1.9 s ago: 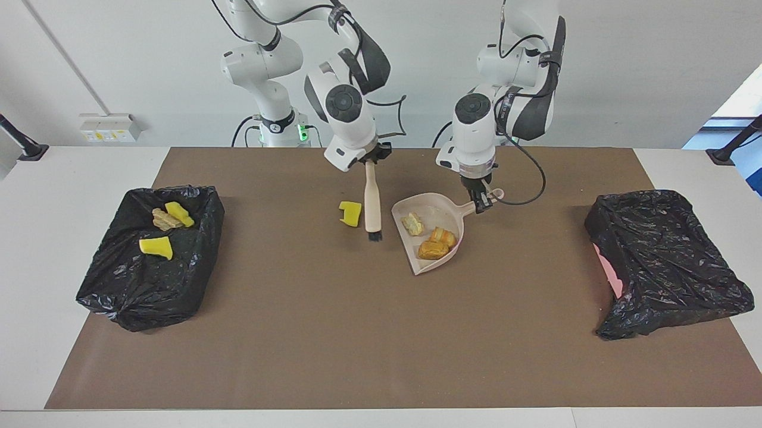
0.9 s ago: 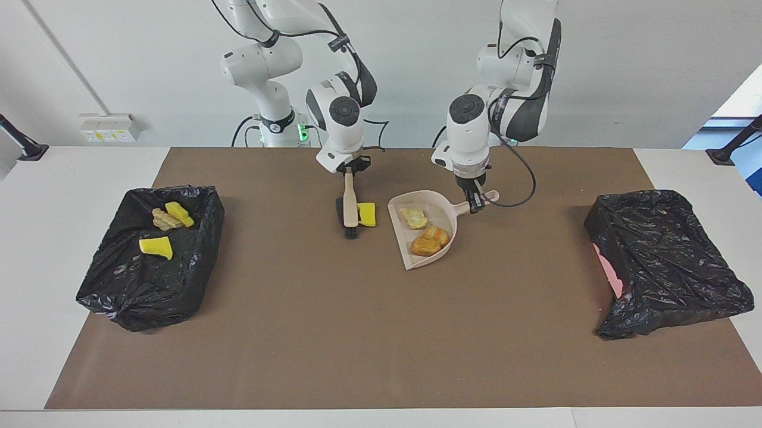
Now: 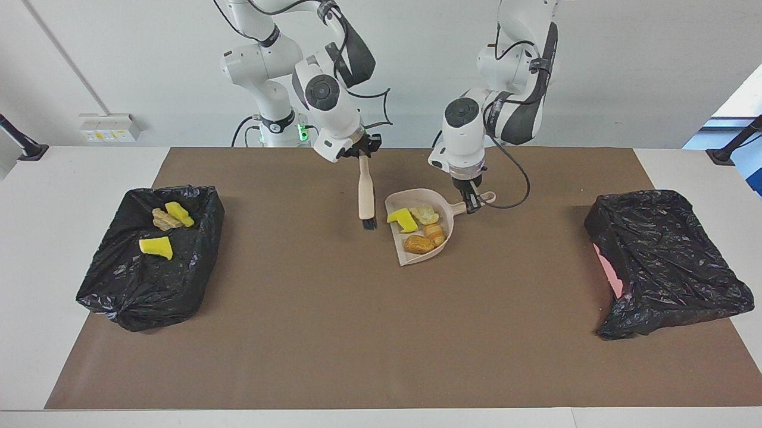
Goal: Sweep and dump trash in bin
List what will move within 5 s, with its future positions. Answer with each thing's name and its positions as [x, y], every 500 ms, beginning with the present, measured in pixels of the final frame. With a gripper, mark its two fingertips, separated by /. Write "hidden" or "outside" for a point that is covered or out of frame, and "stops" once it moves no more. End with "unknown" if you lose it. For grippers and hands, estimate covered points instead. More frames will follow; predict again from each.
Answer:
beige hand brush: [366, 190] [357, 171] [359, 173] [370, 174] stops
beige dustpan: [423, 222] [427, 226] [456, 226] [517, 215] [588, 192] [652, 197] [705, 211] [715, 221] [731, 214] [715, 196] [668, 197]
yellow sponge piece: [402, 219] [406, 222] [433, 220] [493, 209] [563, 184] [625, 189] [673, 208] [647, 238] [643, 223] stops
pale yellow food scrap: [424, 215] [429, 217] [457, 217] [518, 204] [588, 182] [650, 185] [699, 198] [676, 222] [662, 237] stops
small orange bread roll: [433, 233] [438, 237] [468, 237] [531, 226] [603, 203] [670, 206] [726, 219] [716, 238] [687, 251] [691, 254] [693, 256]
golden-brown fried food piece: [419, 244] [424, 247] [452, 248] [516, 239] [591, 214] [660, 218] [715, 234] [703, 253] [668, 262] stops
robot's left gripper: [467, 205]/[470, 213] [472, 207]/[475, 216] [502, 211]/[506, 219] [571, 194]/[577, 203] [643, 173]/[650, 182] [706, 166]/[716, 173] outside outside outside outside [724, 146]/[736, 155]
robot's right gripper: [361, 157]/[369, 156] [353, 137]/[361, 137] [355, 139]/[363, 139] [374, 145]/[381, 146] [365, 149]/[373, 149] [364, 157]/[386, 156] [311, 184]/[346, 184] [215, 159]/[259, 155] [186, 117]/[230, 114] [191, 111]/[235, 107] [181, 111]/[225, 108]

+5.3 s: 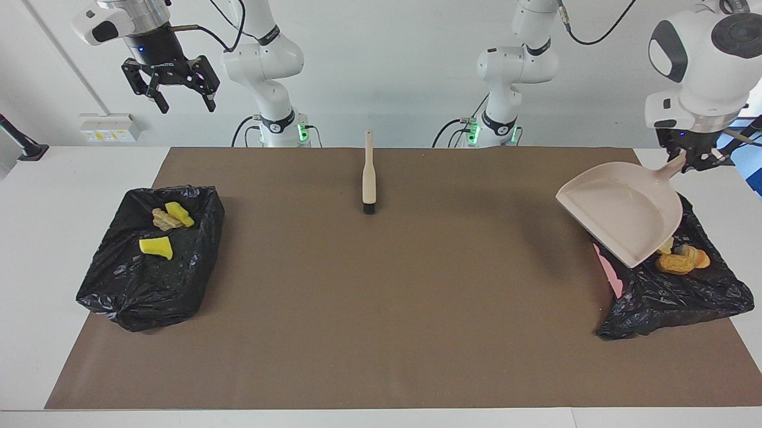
beige dustpan: [624, 208] [547, 239] [479, 268] [435, 290] [403, 304] [397, 303] [385, 307] stops
robot's left gripper: [675, 161]/[688, 169] [573, 187]/[585, 192] [486, 219]/[497, 222] [431, 237]/[442, 238] [394, 254]/[405, 253] [385, 253]/[396, 253] [373, 255]/[384, 255] [366, 253]/[393, 252] [402, 241]/[436, 237] [476, 231]/[511, 228] [559, 191]/[600, 195]
robot's right gripper: [168, 111]/[211, 109] [165, 111]/[208, 110] [166, 115]/[208, 115] [158, 125]/[200, 126] stops

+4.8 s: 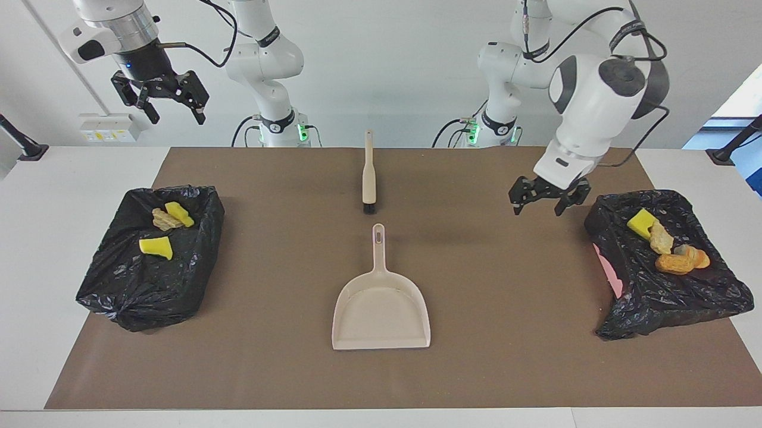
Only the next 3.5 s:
robot's left gripper: [519, 212]/[557, 212] [598, 165]/[641, 171] [625, 147]/[670, 152] [620, 145]/[665, 150] [619, 145]/[664, 150] [611, 145]/[656, 151] [609, 145]/[654, 151] [603, 145]/[648, 151]

